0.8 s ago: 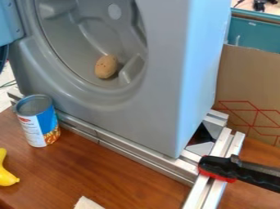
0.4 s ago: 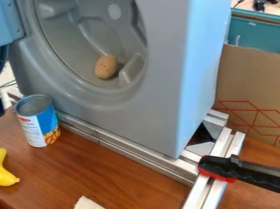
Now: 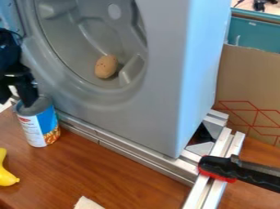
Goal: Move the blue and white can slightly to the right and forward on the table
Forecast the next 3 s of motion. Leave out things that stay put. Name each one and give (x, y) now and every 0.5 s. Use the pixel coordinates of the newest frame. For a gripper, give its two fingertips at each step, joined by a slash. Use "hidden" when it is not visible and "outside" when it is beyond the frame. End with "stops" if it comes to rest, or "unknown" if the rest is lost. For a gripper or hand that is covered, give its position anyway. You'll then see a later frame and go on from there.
blue and white can: (38, 121) (38, 121) (38, 121) (40, 123) (49, 131) (53, 135) (54, 136)
black robot gripper: (27, 106)/(2, 103) (30, 105)/(1, 105) (32, 107)/(1, 110) (34, 115)/(5, 120) (48, 123)/(16, 134) (58, 128)/(26, 142) (51, 130)/(18, 141)

